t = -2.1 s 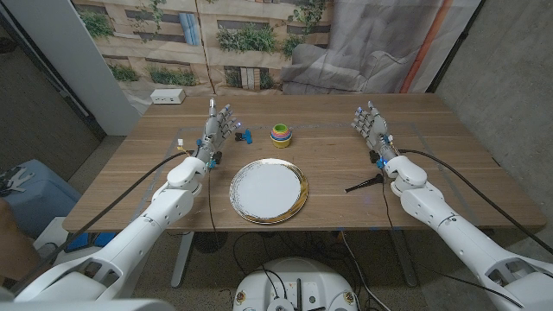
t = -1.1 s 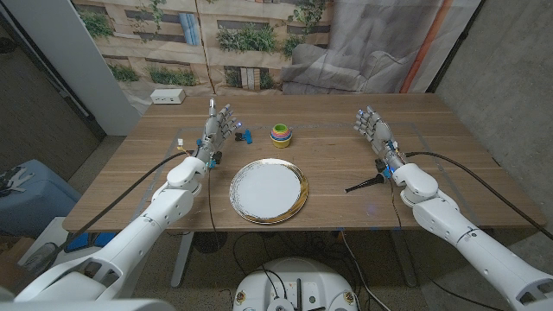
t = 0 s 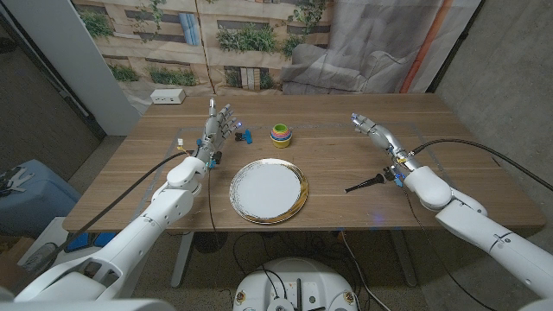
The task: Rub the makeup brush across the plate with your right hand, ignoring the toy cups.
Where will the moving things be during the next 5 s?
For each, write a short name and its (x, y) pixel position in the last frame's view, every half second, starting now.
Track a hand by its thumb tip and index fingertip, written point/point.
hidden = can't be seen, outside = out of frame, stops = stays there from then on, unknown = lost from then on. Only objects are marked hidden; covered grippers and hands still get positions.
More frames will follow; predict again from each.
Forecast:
right robot hand: (354, 120)/(353, 114) (348, 139)/(349, 125) (348, 154)/(347, 134) (350, 169)/(346, 144) (353, 180)/(346, 152) (356, 186)/(347, 157) (359, 190)/(348, 164) (361, 191)/(347, 167) (362, 193)/(347, 171) (363, 194)/(347, 175) (362, 195)/(349, 178)

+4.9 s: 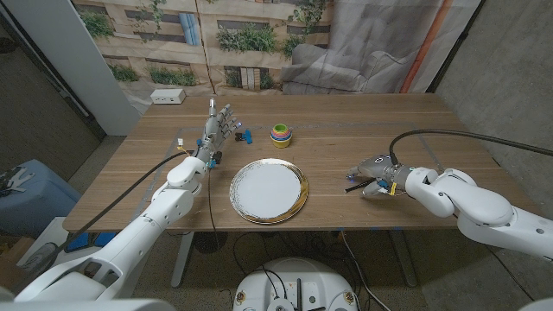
right robot hand: (362, 195)/(348, 178) (361, 195)/(350, 181) (360, 195)/(351, 181) (360, 194)/(351, 182) (359, 193)/(352, 184) (357, 190)/(352, 185) (355, 189)/(352, 185) (355, 187)/(352, 185) (355, 187)/(352, 184) (354, 183)/(351, 181) (352, 176)/(349, 173)

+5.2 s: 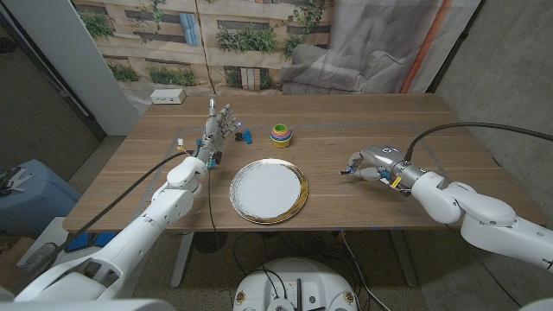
black makeup brush: (359, 175) (352, 171) (345, 167) (337, 164) (328, 162) (318, 161) (308, 161) (298, 161) (291, 164) (285, 166) (283, 168)
right robot hand: (351, 174)/(348, 170) (344, 168)/(341, 164) (337, 162)/(334, 158) (329, 157)/(328, 152) (321, 153)/(322, 148) (312, 152)/(313, 147) (303, 152)/(304, 147) (294, 152)/(295, 147) (286, 154)/(286, 149) (280, 157)/(280, 151) (278, 161)/(278, 155)

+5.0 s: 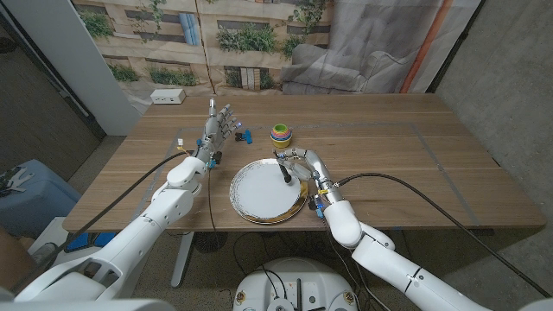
black makeup brush: (283, 168) (283, 172) (285, 175) (285, 176) (285, 178) (286, 180) stops
right robot hand: (278, 161)/(278, 155) (278, 164)/(278, 159) (280, 167)/(279, 161) (281, 169)/(280, 163) (280, 170)/(280, 165) (281, 172)/(281, 167) stops

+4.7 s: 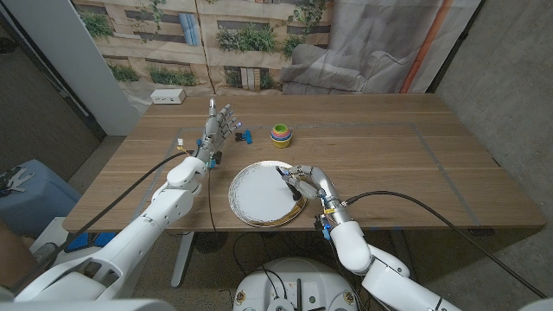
black makeup brush: (289, 185) (287, 181) (284, 180) (283, 178) (282, 176) (280, 175) (279, 173) (277, 171) stops
right robot hand: (283, 177)/(283, 172) (280, 174)/(280, 169) (278, 172)/(278, 168) (276, 170)/(276, 166) (275, 168)/(275, 163) (274, 167)/(274, 162) (273, 165)/(273, 160) (271, 162)/(271, 158) (270, 160)/(270, 155) (273, 158)/(273, 153) (275, 161)/(275, 156)

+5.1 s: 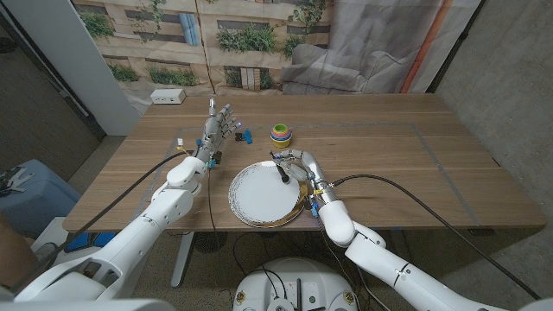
black makeup brush: (280, 168) (281, 172) (282, 175) (283, 176) (287, 179) (291, 180) (293, 177) (296, 173) (303, 168) (311, 160) (320, 153)
right robot hand: (275, 162)/(276, 156) (276, 164)/(276, 159) (276, 168)/(276, 162) (278, 169)/(279, 164) (282, 172)/(282, 166) (285, 173)/(285, 168) (288, 169)/(288, 164) (291, 166)/(291, 161) (297, 159)/(297, 154) (305, 151)/(306, 146) (314, 144)/(315, 139)

